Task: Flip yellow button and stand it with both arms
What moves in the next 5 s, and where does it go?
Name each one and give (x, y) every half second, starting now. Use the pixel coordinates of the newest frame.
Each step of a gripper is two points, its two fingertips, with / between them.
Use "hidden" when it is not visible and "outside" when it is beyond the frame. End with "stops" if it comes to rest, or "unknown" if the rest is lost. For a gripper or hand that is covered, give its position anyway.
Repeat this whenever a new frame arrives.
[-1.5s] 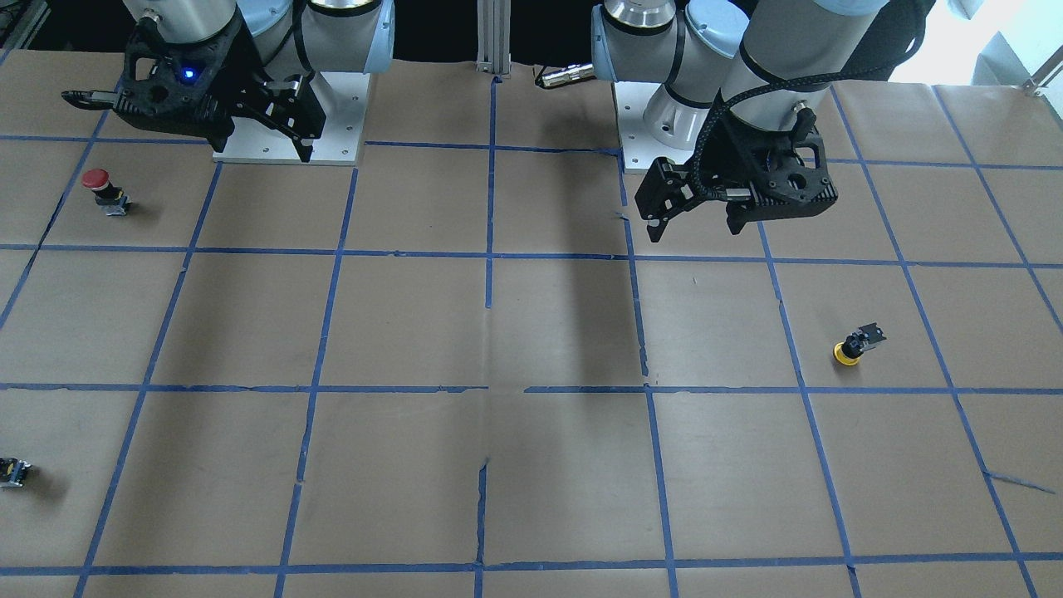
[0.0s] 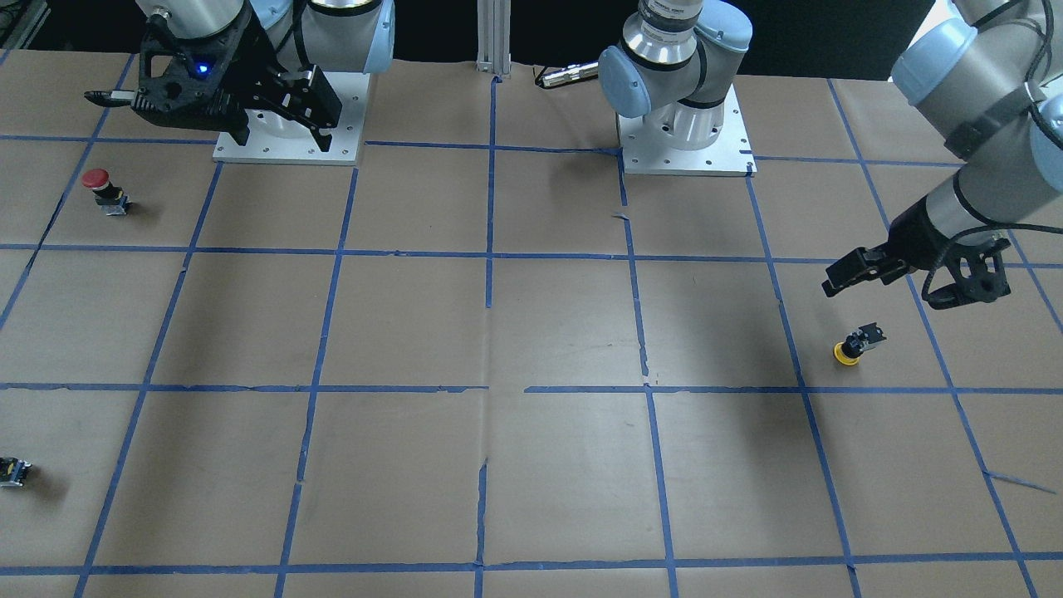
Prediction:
yellow push button: (859, 346) (859, 346) (859, 346) (848, 347) (817, 351) (759, 344) (638, 312) (539, 280) (514, 255) (491, 234) (481, 226)
robot's left gripper: (877, 281)/(826, 292) (897, 311)/(849, 323) (893, 323)/(847, 337) (884, 331)/(851, 341) (867, 342)/(847, 347) (770, 342)/(751, 337) (622, 310)/(606, 292) (565, 277)/(556, 252) (545, 261)/(540, 234) (511, 233)/(508, 204) (506, 227)/(503, 198)
robot's right gripper: (324, 146)/(249, 140) (324, 141)/(252, 133) (323, 146)/(256, 127) (323, 142)/(257, 121) (345, 144)/(286, 120) (385, 182)/(344, 152) (392, 187)/(368, 149) (395, 183)/(386, 139) (391, 243)/(397, 187) (446, 258)/(443, 202) (455, 255)/(450, 202)

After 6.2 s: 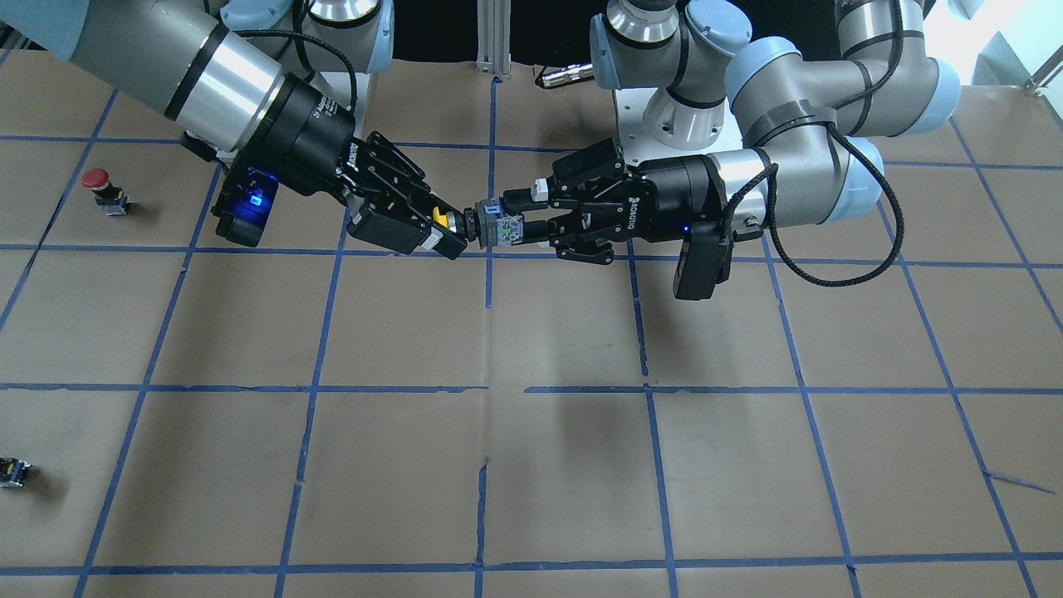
yellow push button: (478, 224) (442, 242) (405, 260) (329, 273) (233, 284) (140, 288) (59, 287) (50, 286) (51, 291) (58, 299) (65, 307)
robot's left gripper: (505, 228)/(502, 200) (516, 241)/(511, 184) (554, 271)/(526, 215) (634, 297)/(568, 273) (742, 233)/(667, 239) (763, 209)/(687, 212) (755, 188)/(683, 192) stops
robot's right gripper: (458, 247)/(455, 223) (455, 247)/(453, 224) (397, 273)/(396, 252) (336, 292)/(321, 283) (266, 285)/(235, 289) (155, 286)/(122, 301) (79, 278)/(47, 298) (65, 272)/(35, 291) (77, 292)/(50, 312) stops

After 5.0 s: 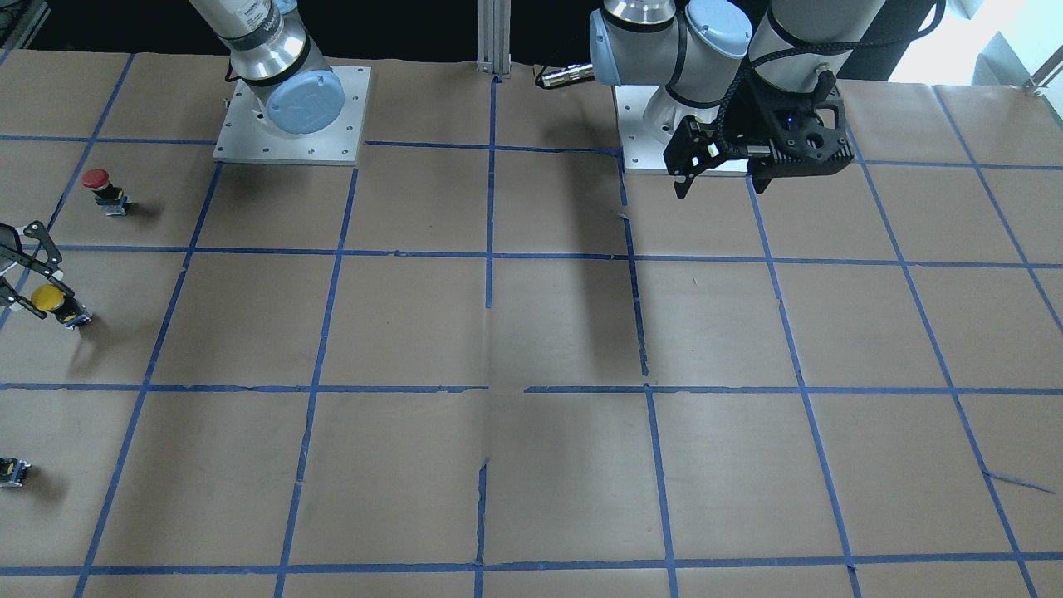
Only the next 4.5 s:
robot's right gripper: (74, 294)/(50, 313) (71, 285)/(31, 314) (31, 249)/outside (58, 216)/outside (102, 225)/(39, 221) (178, 221)/(121, 205) (265, 169)/(189, 153) (310, 173)/(231, 158) (281, 184)/(202, 167) (280, 180)/(203, 164)

